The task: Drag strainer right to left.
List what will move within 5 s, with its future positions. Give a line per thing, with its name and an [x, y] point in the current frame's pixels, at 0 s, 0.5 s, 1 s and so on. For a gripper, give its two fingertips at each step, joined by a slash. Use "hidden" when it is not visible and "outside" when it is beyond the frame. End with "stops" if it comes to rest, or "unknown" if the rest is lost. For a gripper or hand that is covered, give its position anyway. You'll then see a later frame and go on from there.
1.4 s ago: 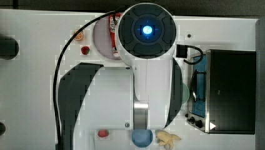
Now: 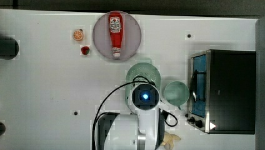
green oval strainer: [143, 88] [143, 88] [141, 89] [136, 88] [129, 86] [117, 87] [105, 88] [92, 85] [78, 83] [66, 82] [60, 81]
gripper: [143, 120]/[136, 100] [137, 101]/[132, 83] [130, 100]/[129, 83] [126, 102]/[125, 85] [117, 96]/[117, 80] [106, 99]/[105, 83] [92, 99]/[92, 83] [80, 94]/[80, 77] [67, 94]/[67, 78] [56, 93]/[57, 77] [52, 93]/[54, 77]

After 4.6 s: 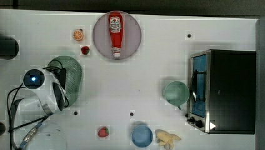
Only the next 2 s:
green oval strainer: [65, 82] [59, 81] [59, 81] hidden hidden
gripper: [55, 93]/[57, 77] [51, 93]/[52, 76] [46, 95]/[47, 78] [55, 83]/[47, 62] [149, 57]/[134, 29]

